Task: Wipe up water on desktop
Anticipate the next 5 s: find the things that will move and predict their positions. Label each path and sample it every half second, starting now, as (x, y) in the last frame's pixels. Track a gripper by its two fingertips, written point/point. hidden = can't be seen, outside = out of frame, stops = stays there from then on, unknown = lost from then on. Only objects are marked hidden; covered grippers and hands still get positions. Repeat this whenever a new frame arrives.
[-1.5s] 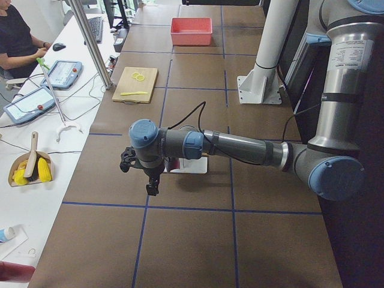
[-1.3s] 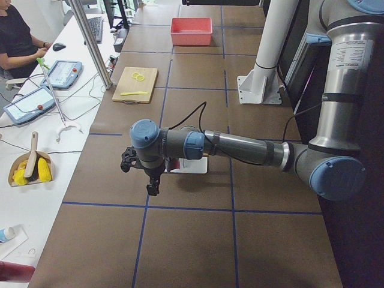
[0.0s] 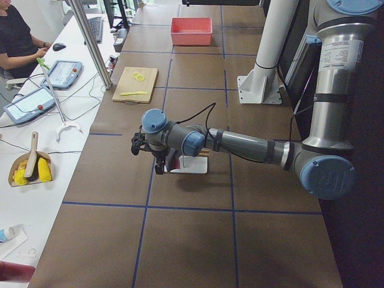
grey and red cloth: (172, 159) (172, 159) (172, 159) (172, 158) (172, 150) (173, 135) (174, 114) (175, 93) (176, 84) (177, 75) (179, 68)
robot's left gripper: (163, 171)/(165, 153) (169, 165)/(170, 148) (171, 159)/(172, 144) (172, 154)/(172, 146) (172, 145)/(172, 144) (169, 128)/(169, 127) (168, 101)/(168, 100) (176, 82)/(176, 81) (178, 74)/(178, 73) (178, 66)/(177, 65) (181, 62)/(180, 61)
robot's right gripper: (189, 8)/(188, 4) (190, 9)/(188, 6) (190, 9)/(188, 7) (190, 10)/(189, 7) (190, 10)/(189, 8) (190, 11)/(188, 8) (188, 14)/(187, 11) (187, 20)/(186, 17) (188, 34)/(188, 30) (192, 48)/(191, 44) (196, 55)/(193, 50)

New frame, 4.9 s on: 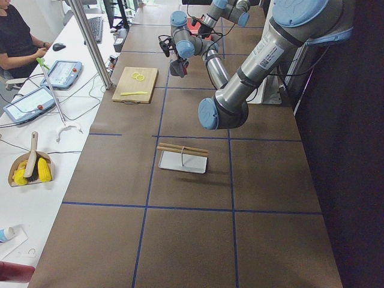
grey and red cloth: (178, 68) (183, 66) (189, 65) (192, 64) (193, 63) (195, 62) (196, 62) (196, 62) (197, 58) (198, 52) (199, 51)
robot's left gripper: (180, 62)/(179, 61) (186, 61)/(185, 60) (190, 59)/(190, 58) (193, 57)/(193, 56) (194, 55)/(194, 54) (195, 55)/(194, 54) (195, 55)/(194, 54) (196, 57)/(191, 49) (184, 63)/(179, 50) (173, 78)/(170, 64) (164, 89)/(161, 75)
robot's right gripper: (195, 54)/(193, 50) (198, 57)/(194, 51) (199, 58)/(194, 51) (200, 59)/(195, 52) (201, 60)/(196, 54) (199, 60)/(197, 56) (199, 58)/(198, 58) (199, 58)/(198, 58) (199, 59)/(199, 58) (197, 50)/(197, 50) (200, 48)/(200, 48)

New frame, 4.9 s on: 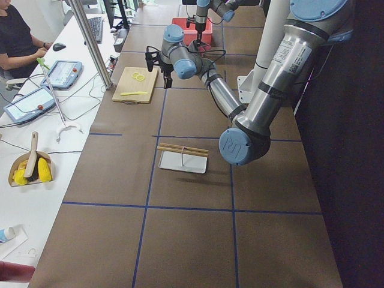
grey and red cloth: (199, 48) (199, 64) hidden hidden (196, 60) (197, 64) (198, 63) (199, 59) (199, 61) (198, 69) (198, 72)
robot's left gripper: (166, 88)/(163, 73) (158, 95)/(156, 80) (156, 102)/(155, 87) (156, 106)/(156, 91) (156, 109)/(156, 94) stops
robot's right gripper: (200, 47)/(200, 46) (200, 62)/(201, 61) (200, 76)/(200, 76) (198, 68)/(198, 68) (197, 56)/(197, 55) (199, 66)/(199, 66) (199, 79)/(199, 78) (200, 68)/(200, 67) (201, 55)/(201, 55) (200, 67)/(200, 66) (198, 77)/(198, 77)

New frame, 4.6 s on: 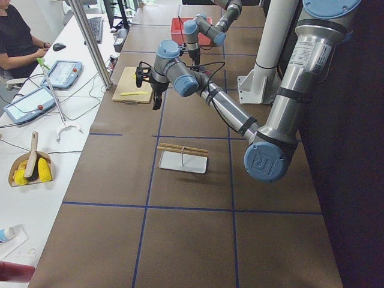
grey and red cloth: (198, 71) (197, 73) (196, 59) (196, 44) (196, 31) (195, 22) (195, 27) stops
robot's left gripper: (155, 109)/(155, 94) (155, 109)/(155, 94) (155, 110)/(155, 95) (155, 110)/(155, 95) (155, 111)/(155, 96) (156, 112)/(156, 97) (160, 130)/(163, 115) (156, 153)/(163, 138) (158, 183)/(166, 163) (162, 195)/(169, 174) (163, 200)/(170, 179)
robot's right gripper: (200, 70)/(200, 69) (198, 77)/(199, 76) (198, 57)/(198, 56) (196, 29)/(196, 28) (199, 16)/(199, 15) (197, 20)/(197, 17) (193, 11)/(193, 6) (191, 4)/outside stops

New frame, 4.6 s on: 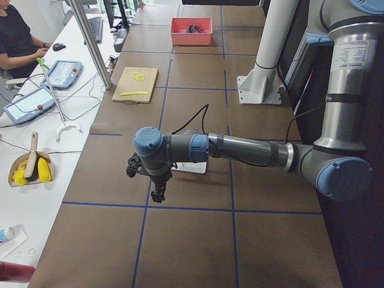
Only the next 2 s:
robot's left gripper: (163, 197)/(170, 177) (163, 202)/(170, 181) (164, 206)/(171, 185) (165, 205)/(172, 184) (166, 203)/(171, 182)

